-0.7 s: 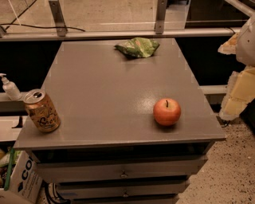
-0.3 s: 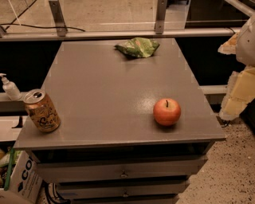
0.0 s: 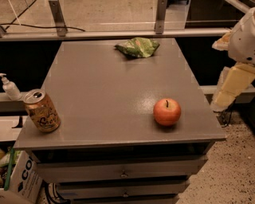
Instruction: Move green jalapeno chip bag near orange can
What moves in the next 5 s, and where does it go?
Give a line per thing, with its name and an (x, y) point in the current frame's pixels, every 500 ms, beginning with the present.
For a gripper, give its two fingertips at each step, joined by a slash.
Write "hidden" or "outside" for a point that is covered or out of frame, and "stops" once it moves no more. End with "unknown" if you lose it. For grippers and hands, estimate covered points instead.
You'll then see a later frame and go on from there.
robot gripper: (216, 108)/(214, 46) (193, 88)/(198, 38) (179, 78)/(190, 36) (172, 76)/(185, 37) (160, 75)/(178, 40) (148, 71)/(169, 42) (142, 66)/(163, 41) (137, 60)/(156, 41) (138, 55)/(151, 42) (145, 50)/(149, 44) (146, 49)/(148, 45)

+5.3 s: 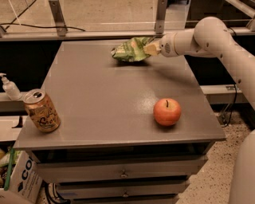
green jalapeno chip bag: (133, 50) (121, 59) (107, 68) (93, 79) (86, 90) (81, 99) (76, 109) (78, 110) stops
orange soda can: (42, 111) (42, 111) (42, 111) (42, 111) (40, 111) (37, 113) (35, 114) (33, 115) stops
robot gripper: (145, 49)/(147, 46) (135, 55)/(137, 52) (122, 61)/(124, 58) (109, 69)/(111, 66) (103, 79)/(105, 76) (99, 90)/(101, 85) (94, 101)/(97, 95) (93, 103)/(97, 95) (92, 108)/(96, 92) (101, 111)/(110, 78) (122, 97)/(133, 65)

